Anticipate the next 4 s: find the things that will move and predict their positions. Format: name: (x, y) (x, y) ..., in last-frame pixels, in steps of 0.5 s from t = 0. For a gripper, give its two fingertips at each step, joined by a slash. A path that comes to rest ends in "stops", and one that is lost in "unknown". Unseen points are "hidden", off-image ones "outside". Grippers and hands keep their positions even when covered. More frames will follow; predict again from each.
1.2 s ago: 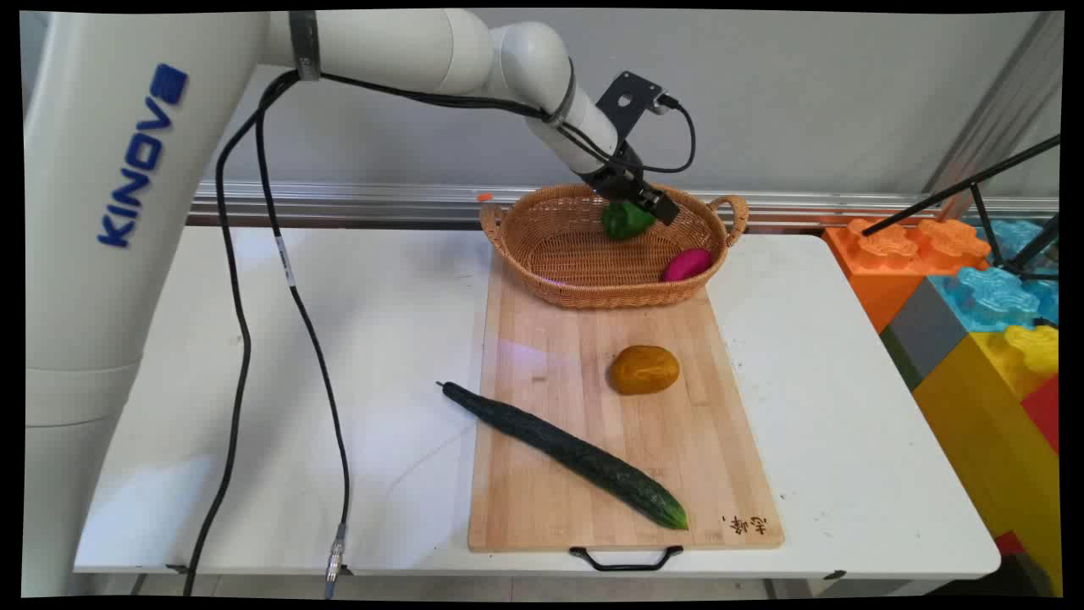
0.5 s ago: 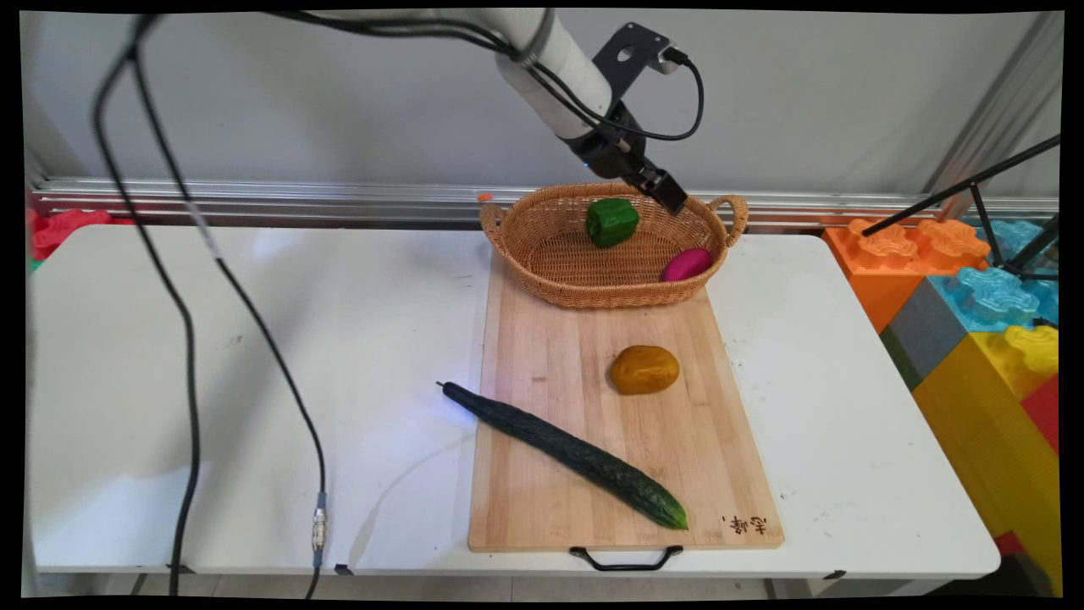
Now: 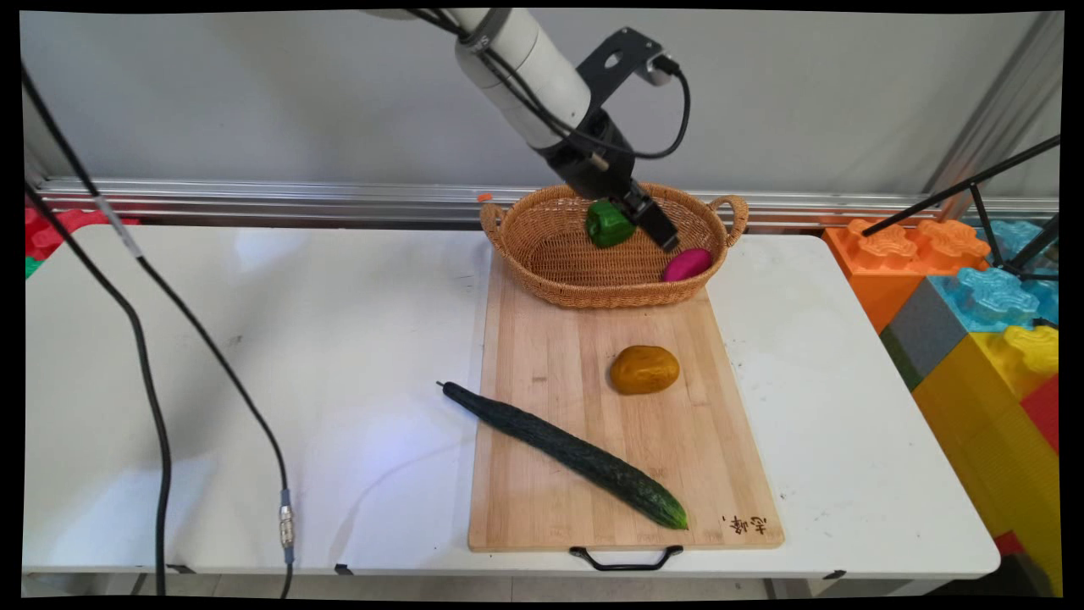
yellow-brown potato: (644, 369) (644, 369) (644, 369) (645, 370) (652, 359) (650, 271) (640, 195) (581, 201) (557, 215)
black robot gripper: (672, 246)/(657, 210) (655, 319)/(640, 278) (641, 371)/(629, 328) (644, 388)/(634, 345) (651, 374)/(644, 343) (652, 284)/(646, 257) (646, 205)/(640, 183) (592, 208)/(590, 188) (566, 219)/(564, 202)

